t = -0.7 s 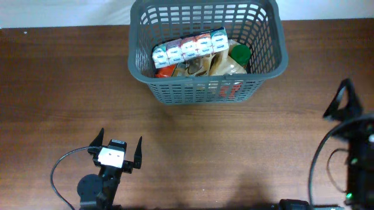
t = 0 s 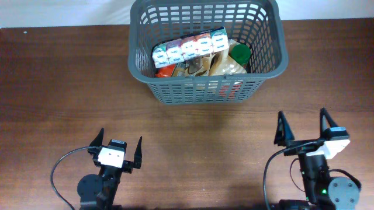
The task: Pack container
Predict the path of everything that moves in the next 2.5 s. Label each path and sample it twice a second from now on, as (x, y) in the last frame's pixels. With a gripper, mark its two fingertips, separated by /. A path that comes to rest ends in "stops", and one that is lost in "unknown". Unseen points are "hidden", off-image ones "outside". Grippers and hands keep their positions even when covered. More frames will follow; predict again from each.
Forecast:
robot's right gripper: (281, 113)/(317, 109) (269, 122)/(302, 117) (264, 124)/(296, 118) (261, 127)/(291, 123) stops

